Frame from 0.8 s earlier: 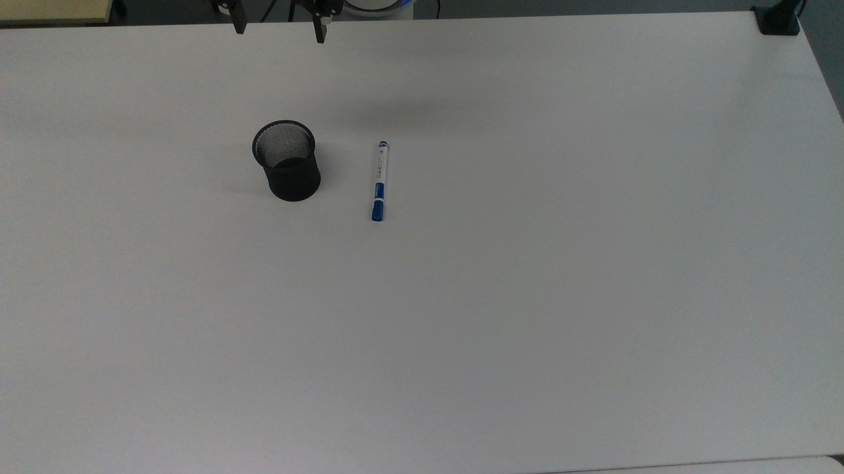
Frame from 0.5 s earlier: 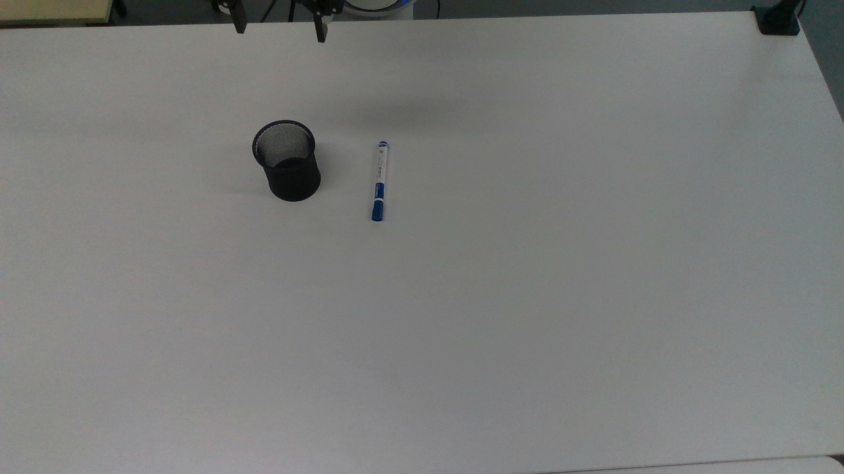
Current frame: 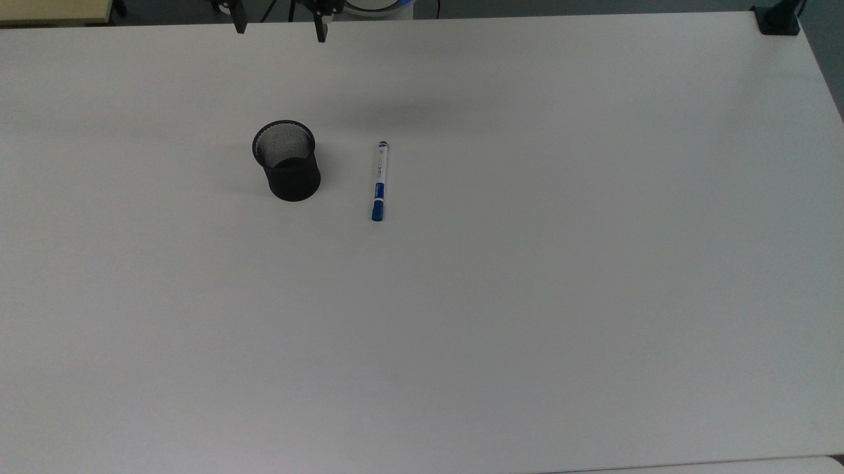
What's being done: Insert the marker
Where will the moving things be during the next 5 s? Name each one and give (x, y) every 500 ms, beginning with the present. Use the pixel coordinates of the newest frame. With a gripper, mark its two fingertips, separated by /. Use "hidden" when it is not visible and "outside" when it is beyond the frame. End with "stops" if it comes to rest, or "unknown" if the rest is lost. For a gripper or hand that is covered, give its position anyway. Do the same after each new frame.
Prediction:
blue and white marker: (380, 182) (380, 182) (380, 182) (380, 182) (380, 182) (380, 182) (382, 182) (382, 168) (314, 114) (261, 98) (260, 127)
gripper: (246, 31)/(318, 38) (246, 31)/(319, 38) (274, 67)/(344, 59) (340, 140)/(403, 137) (354, 188)/(401, 192) (361, 211)/(402, 216) (374, 219)/(393, 222) (377, 219)/(388, 220) (298, 132)/(312, 135) (240, 100)/(254, 102) (240, 148)/(253, 150)

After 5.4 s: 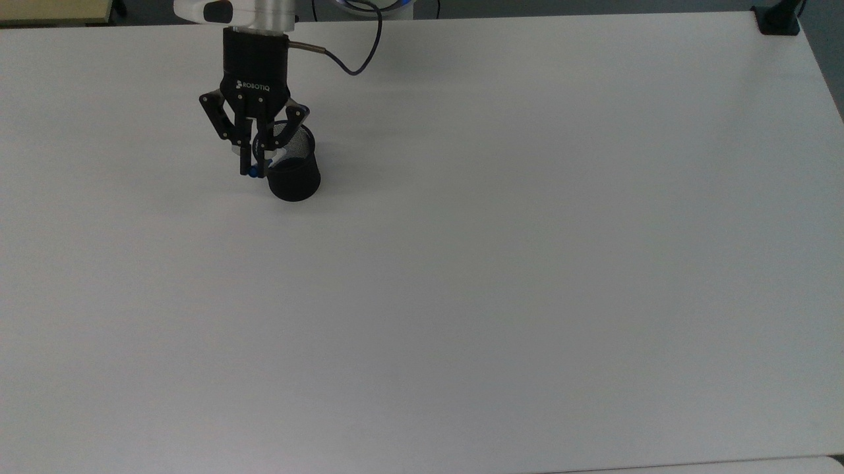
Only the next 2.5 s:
gripper: (249, 176)/(262, 178) (244, 175)/(268, 179) (226, 157)/(279, 165) (205, 83)/(275, 93) (228, 8)/(300, 15) (241, 37)/(313, 44)

